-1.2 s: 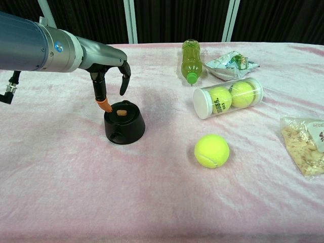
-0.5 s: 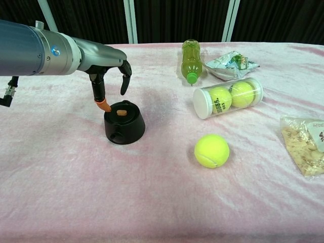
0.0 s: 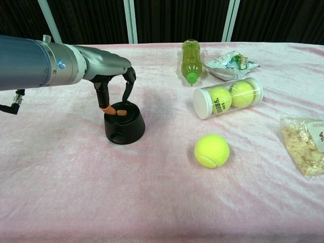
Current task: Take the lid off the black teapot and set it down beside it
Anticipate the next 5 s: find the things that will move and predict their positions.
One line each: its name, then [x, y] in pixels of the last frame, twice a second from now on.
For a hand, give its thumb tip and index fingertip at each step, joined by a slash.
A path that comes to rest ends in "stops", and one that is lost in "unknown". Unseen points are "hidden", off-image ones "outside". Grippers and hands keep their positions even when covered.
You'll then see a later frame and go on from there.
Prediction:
black teapot lid with wooden knob: [122, 113] [123, 112] [124, 112] [131, 104] [116, 79] [88, 92] [71, 112] [90, 115] stops
silver five-fingered robot hand: [115, 113]/[124, 102] [118, 116]/[125, 107] [121, 114]/[126, 108] [129, 104]/[132, 99] [113, 77]/[118, 72] [86, 91]/[90, 85] [69, 112]/[74, 107] [85, 116]/[94, 103] [56, 103]/[84, 57] outside outside

